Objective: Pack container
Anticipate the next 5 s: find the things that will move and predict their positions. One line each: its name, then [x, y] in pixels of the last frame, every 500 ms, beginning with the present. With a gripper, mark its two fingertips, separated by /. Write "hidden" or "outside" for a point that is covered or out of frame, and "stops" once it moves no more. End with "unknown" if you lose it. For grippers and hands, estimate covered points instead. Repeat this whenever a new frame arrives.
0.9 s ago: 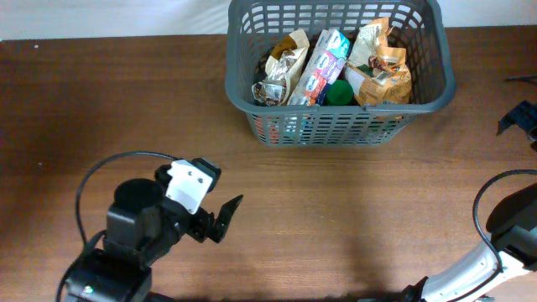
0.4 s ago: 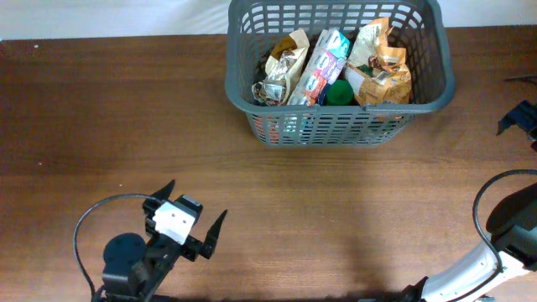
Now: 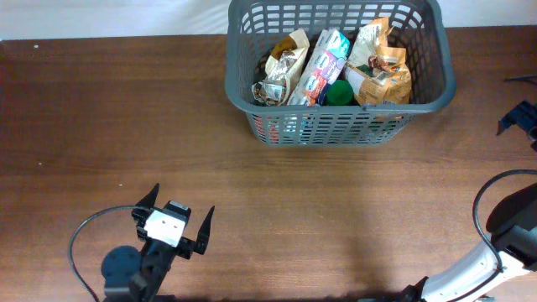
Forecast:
robot's left gripper: [166, 190]/[210, 207] [169, 182]/[213, 199] [162, 182]/[207, 196] [142, 185]/[189, 191] stops
robot's right gripper: [502, 136]/outside [502, 136]/outside [502, 136]/outside [502, 136]/outside [502, 136]/outside [502, 136]/outside [502, 136]/outside [502, 136]/outside [506, 128]/outside [506, 52]/outside [470, 71]/[524, 89]

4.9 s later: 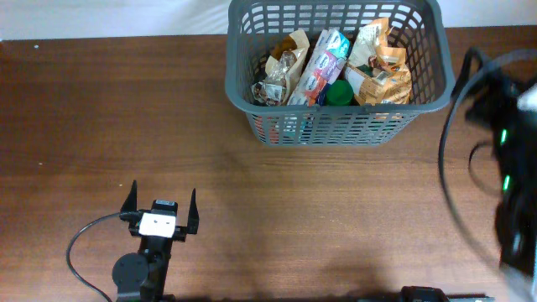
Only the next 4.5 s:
robot's right gripper: [470, 60]/[524, 80] [477, 137]/outside [425, 157]/[483, 155] [405, 162]/[455, 161] [396, 169]/[443, 169] [388, 177]/[431, 177] stops

